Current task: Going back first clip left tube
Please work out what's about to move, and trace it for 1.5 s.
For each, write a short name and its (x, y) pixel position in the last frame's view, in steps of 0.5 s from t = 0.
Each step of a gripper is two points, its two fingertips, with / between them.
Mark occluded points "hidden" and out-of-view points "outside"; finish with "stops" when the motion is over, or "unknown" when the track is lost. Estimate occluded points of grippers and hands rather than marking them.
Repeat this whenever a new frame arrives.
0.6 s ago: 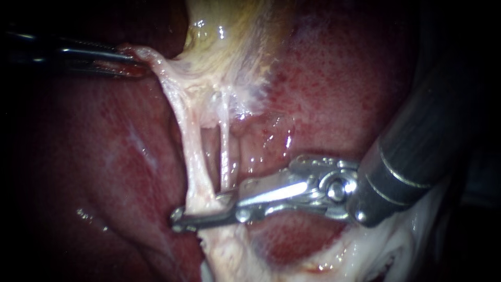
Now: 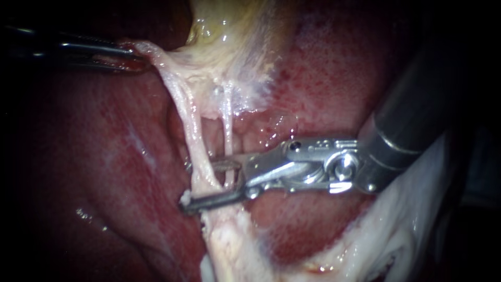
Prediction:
white surgical clip: (206, 197) (207, 197) (208, 198) (221, 207)
gallbladder with pale tubes: (223, 81) (223, 81) (225, 81) (234, 88)
left gripper: (149, 53)/(147, 67) (149, 53)/(147, 67) (152, 56)/(149, 69) (181, 78)/(179, 90)
right gripper: (186, 165)/(182, 208) (245, 143)/(240, 193) (306, 136)/(307, 190) (311, 135)/(312, 187)

